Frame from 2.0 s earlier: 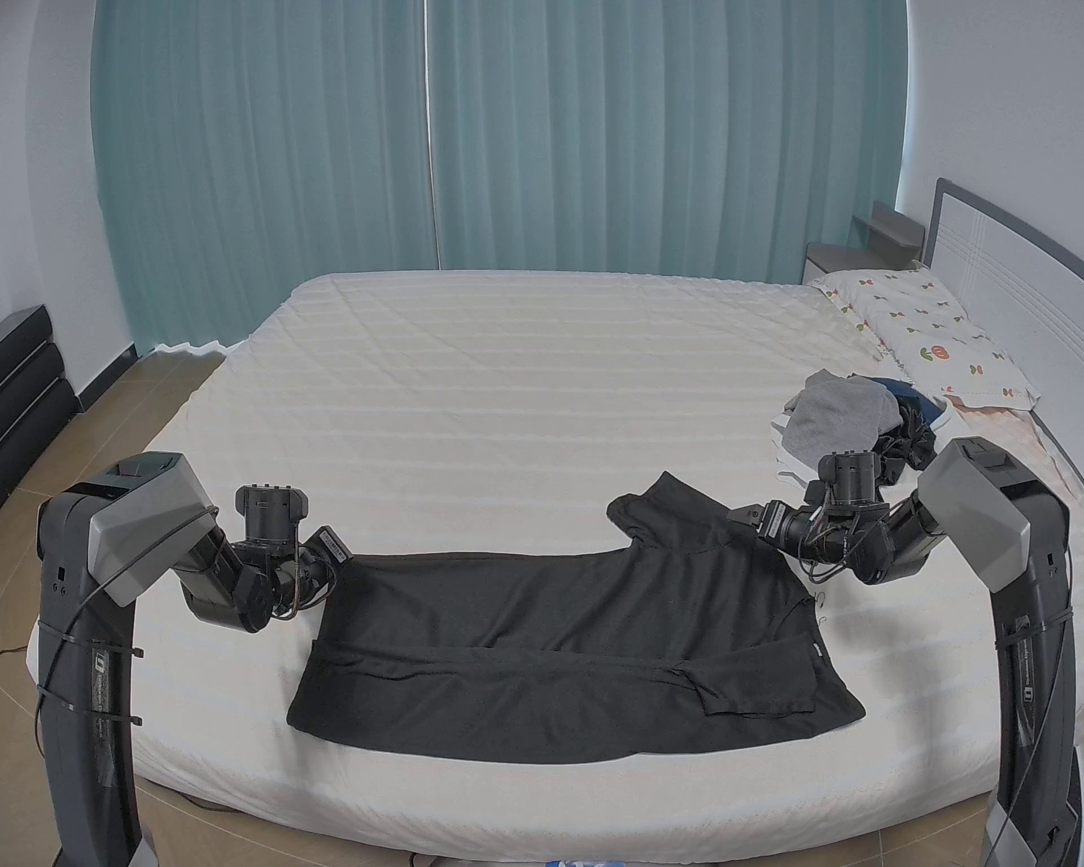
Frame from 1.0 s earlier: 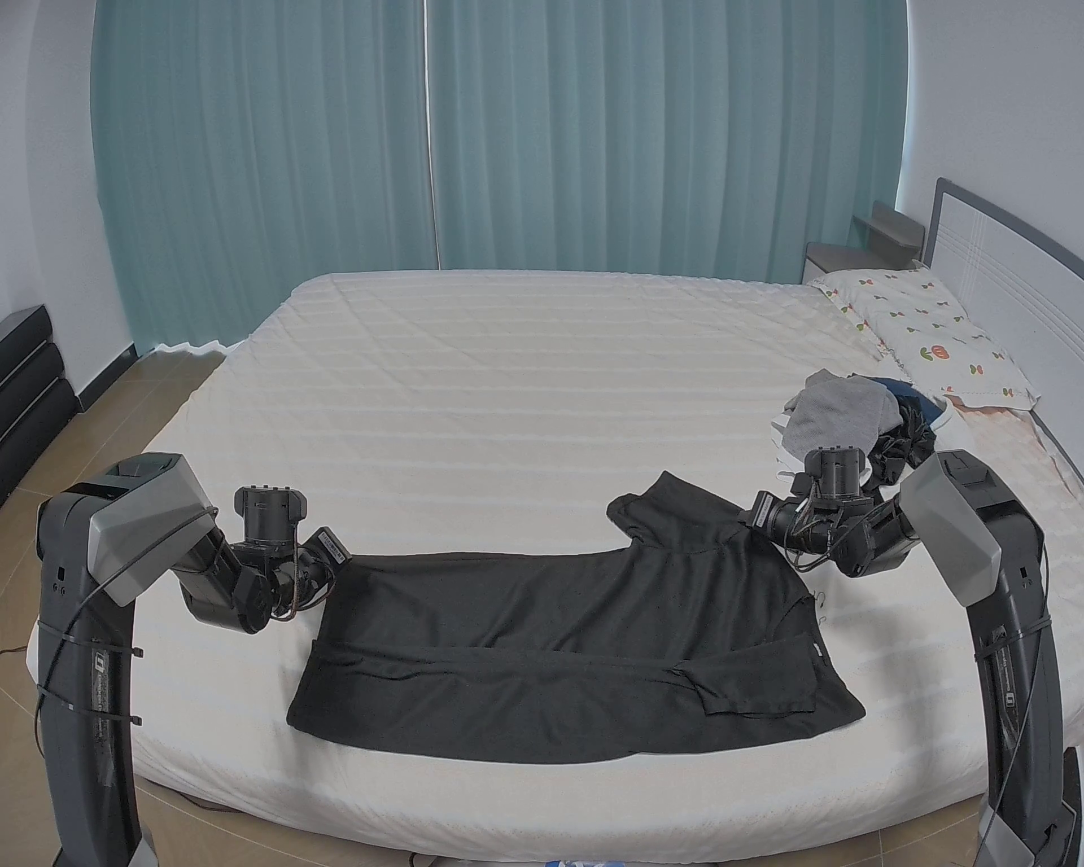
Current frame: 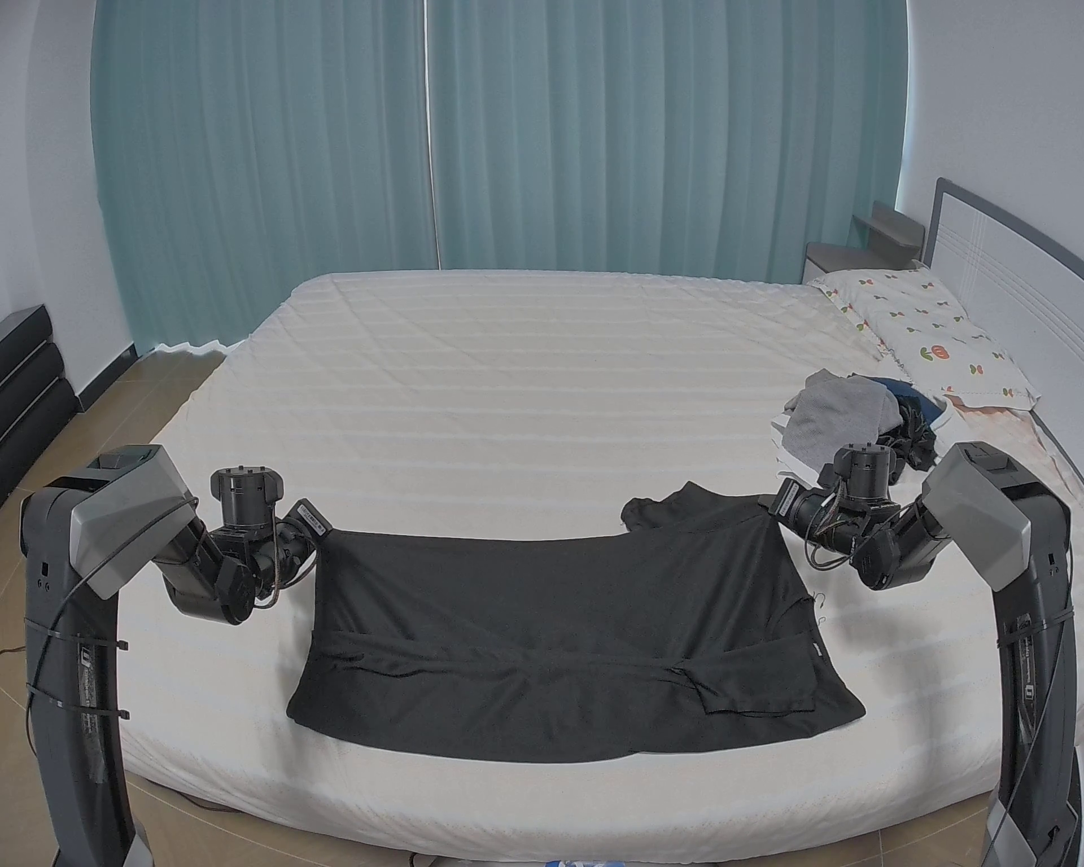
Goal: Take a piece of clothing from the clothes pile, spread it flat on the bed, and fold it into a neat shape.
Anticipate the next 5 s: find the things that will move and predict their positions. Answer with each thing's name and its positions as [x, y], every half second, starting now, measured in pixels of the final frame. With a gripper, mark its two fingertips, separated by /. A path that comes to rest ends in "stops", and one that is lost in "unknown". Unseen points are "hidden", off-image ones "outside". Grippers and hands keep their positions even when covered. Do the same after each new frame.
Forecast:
black shirt: [583, 635] [583, 635] [579, 640] [578, 649] [578, 662] [579, 671] stops
robot's left gripper: [316, 528]/[318, 526] [312, 531]/[314, 529] [309, 530]/[311, 528] [301, 544]/[304, 542] [298, 560]/[300, 558] [302, 603]/[305, 603] [305, 622]/[307, 622] [305, 636]/[308, 636] [306, 640]/[311, 640] [282, 636]/[334, 634] [283, 604]/[327, 575]
robot's right gripper: [768, 493]/[770, 495] [773, 497]/[775, 499] [785, 507]/[787, 509] [799, 527]/[801, 529] [803, 563]/[805, 565] [801, 607]/[803, 607] [801, 632]/[803, 632] [802, 646]/[804, 647] [801, 651]/[803, 652] [791, 630]/[828, 643] [801, 597]/[834, 622]

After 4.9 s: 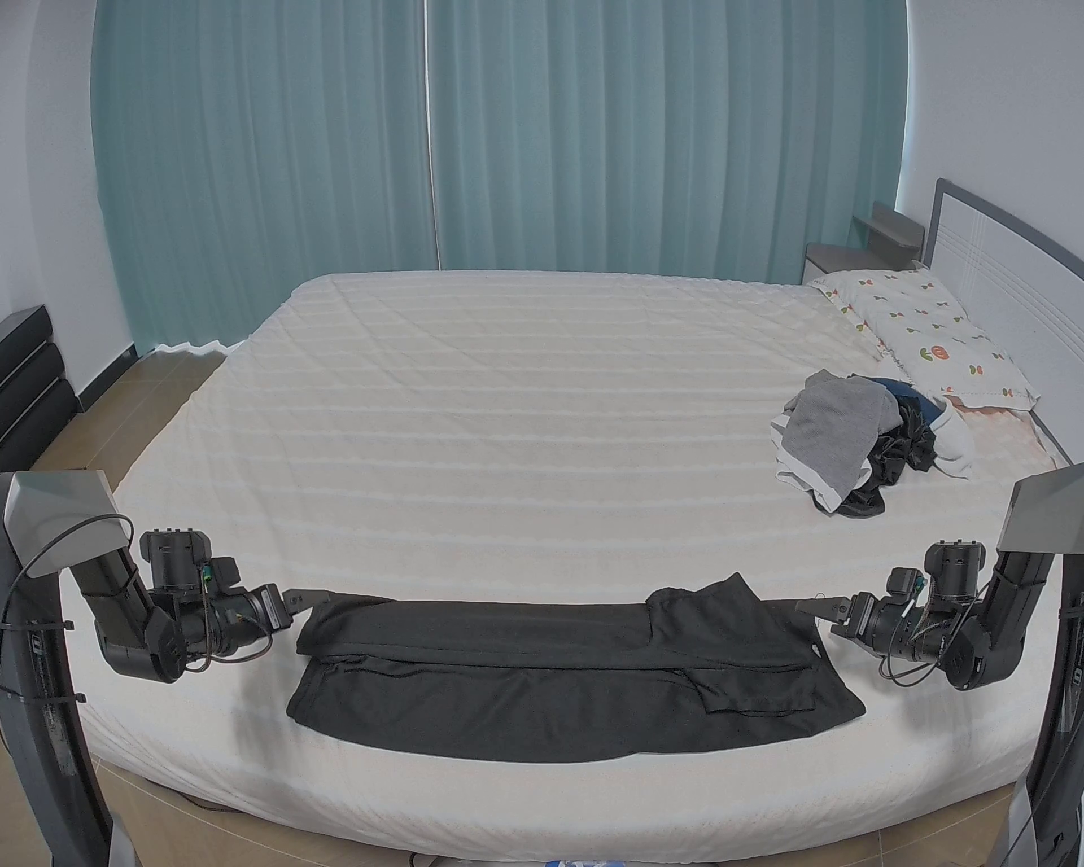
robot's left gripper: [278, 614]/[326, 594] [315, 599]/[362, 565] [333, 593]/[349, 582] [329, 591]/[332, 589] [326, 590]/[329, 588] [325, 590]/[328, 588] [325, 588]/[328, 586] [305, 606]/[352, 572] stops
robot's right gripper: [801, 600]/[835, 623] [796, 594]/[828, 622] [795, 591]/[827, 621] [789, 582]/[822, 614] [787, 589]/[809, 608] [803, 584]/[805, 585] [806, 577]/[808, 579] [798, 550]/[830, 582] [755, 563]/[795, 587] [735, 586]/[775, 604] [772, 599]/[774, 600]

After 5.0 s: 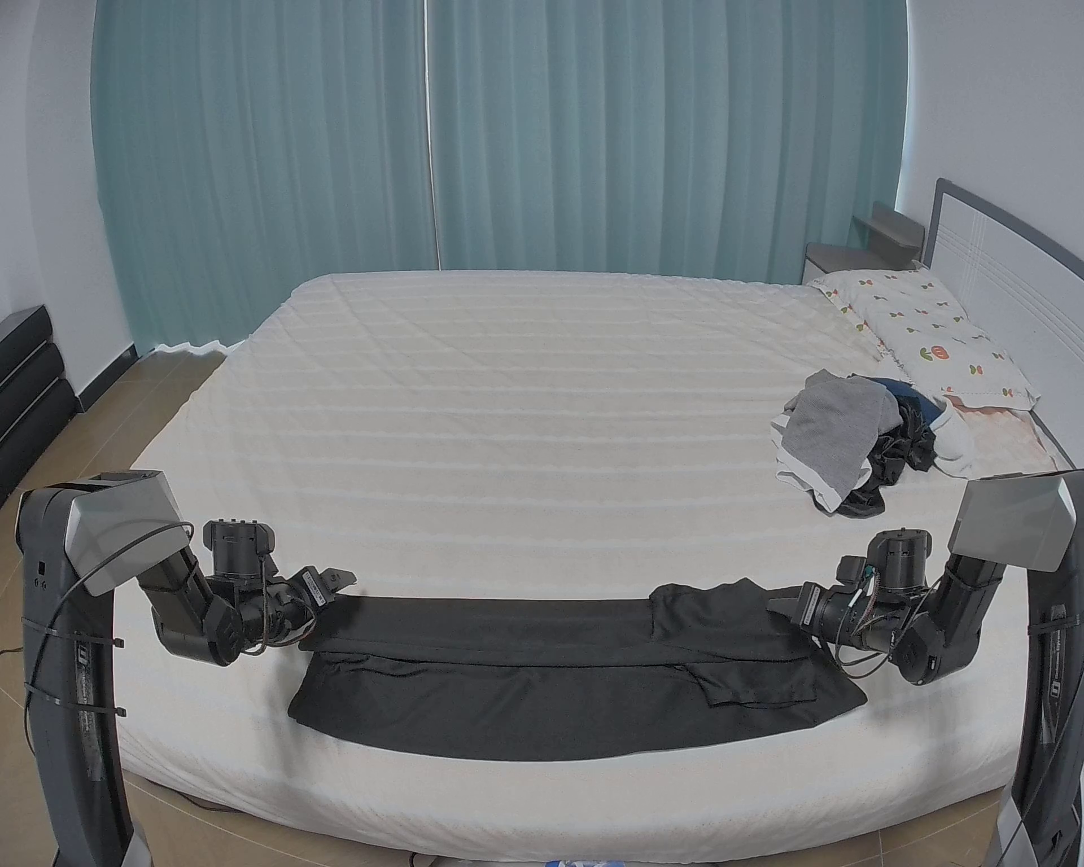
robot's left gripper: [305, 613]/[352, 579] [305, 613]/[353, 578] [305, 613]/[353, 578] [299, 608]/[343, 570] [290, 601]/[331, 559] stops
robot's right gripper: [772, 599]/[774, 600] [790, 605]/[792, 607] [793, 625]/[795, 626] [786, 598]/[830, 631] [753, 623]/[799, 674] [739, 621]/[787, 671] [764, 651]/[767, 654] [770, 618]/[773, 620] [741, 625]/[793, 671] [742, 620]/[785, 658] [782, 613]/[785, 615]

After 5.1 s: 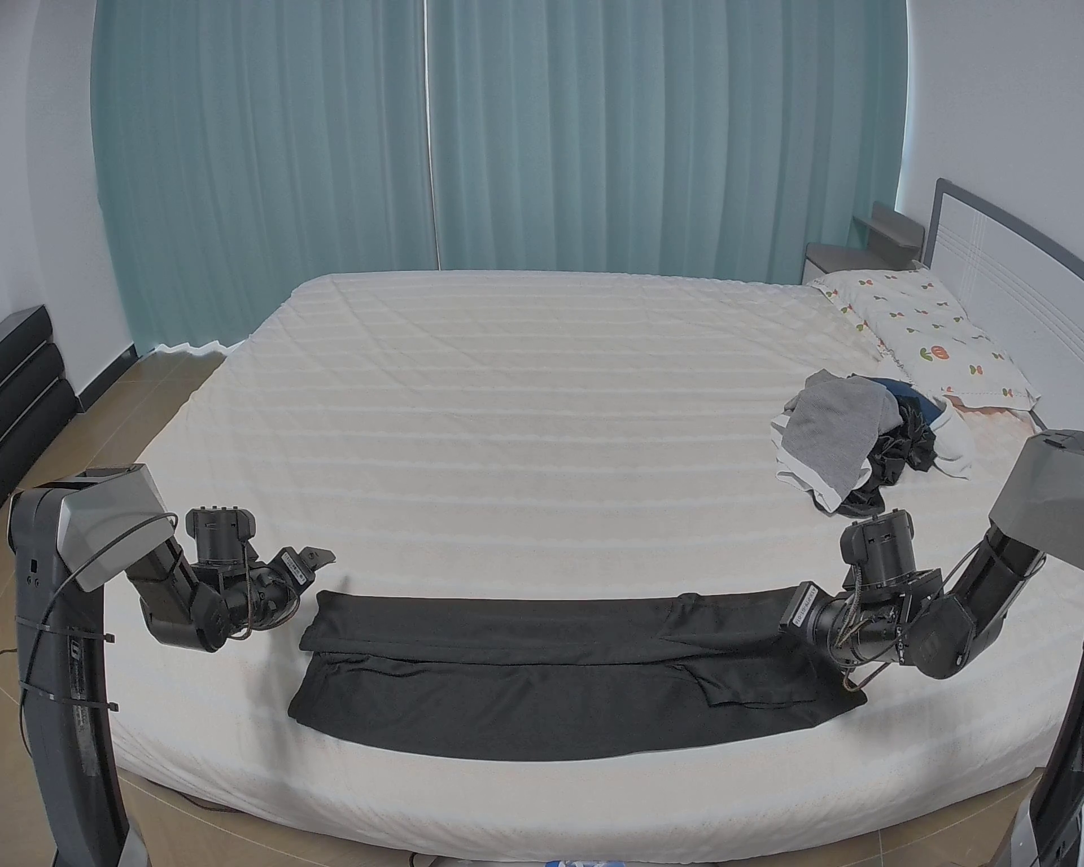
black shirt: [578, 674] [578, 674] [578, 674] [578, 674] [576, 660] [572, 649] stops
robot's left gripper: [290, 598]/[331, 556] [290, 598]/[331, 557] [276, 583]/[315, 539] [281, 621]/[327, 575] [293, 665]/[335, 613] [287, 683]/[339, 645] [309, 683]/[313, 679] [292, 684]/[310, 672] [302, 688]/[340, 637] [295, 675]/[331, 622] [294, 677]/[331, 624]
robot's right gripper: [785, 619]/[788, 621] [785, 652]/[795, 657] [769, 614]/[813, 659] [795, 622]/[825, 673] [794, 639]/[824, 690] [792, 646]/[823, 696] [794, 647]/[826, 696] [776, 665]/[811, 710] [745, 641]/[780, 690] [734, 636]/[771, 685] [732, 635]/[769, 683]

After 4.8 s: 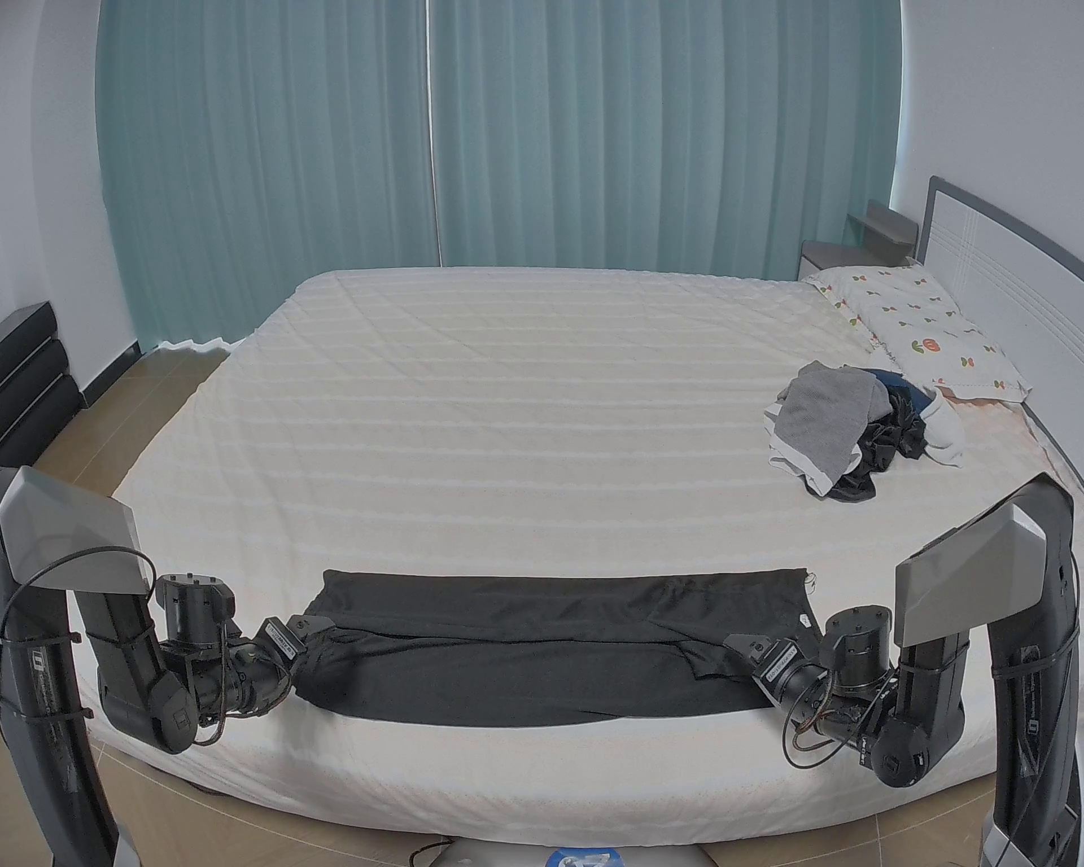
robot's left gripper: [294, 676]/[331, 624] [294, 677]/[331, 624] [295, 678]/[331, 625] [295, 678]/[332, 626] [295, 678]/[332, 626] [295, 682]/[335, 634] [295, 683]/[335, 635] [295, 684]/[335, 635] [295, 684]/[335, 636] [294, 683]/[335, 635] [273, 666]/[317, 620]
robot's right gripper: [733, 634]/[769, 683] [739, 652]/[760, 677] [754, 673]/[756, 676] [761, 669]/[763, 671] [764, 682]/[766, 684] [748, 692]/[771, 711] [779, 633]/[817, 680] [773, 621]/[808, 669] [795, 638]/[797, 641] [786, 616]/[813, 658] [810, 608]/[840, 661]

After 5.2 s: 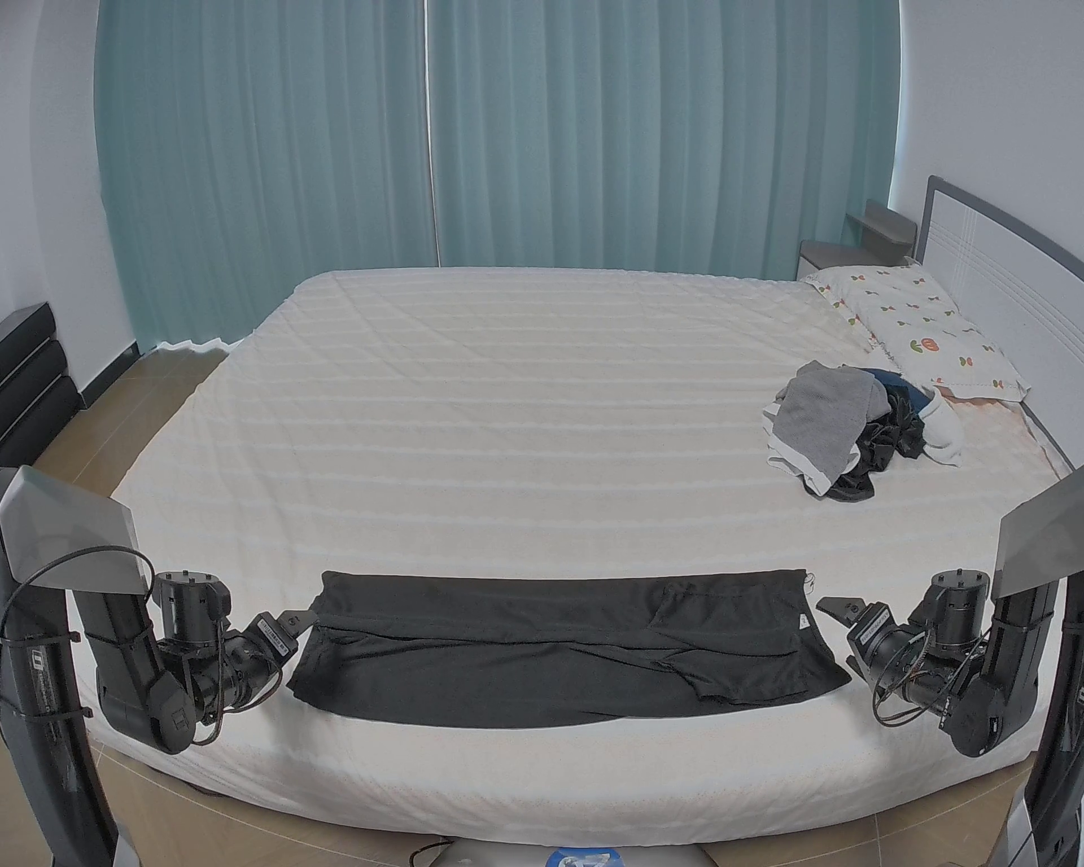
black shirt: [569, 647] [591, 649] [593, 654] [593, 654] [593, 654] [593, 654] [591, 654] [589, 651] [584, 640] [565, 640] [544, 640]
robot's left gripper: [269, 663]/[312, 617] [266, 658]/[307, 609] [298, 635]/[342, 589] [316, 624]/[375, 598] [334, 639]/[395, 617] [358, 632]/[379, 625] [360, 628]/[364, 626] [359, 622]/[364, 620] [359, 610]/[363, 608] [363, 599]/[367, 597] [376, 596]/[380, 594]

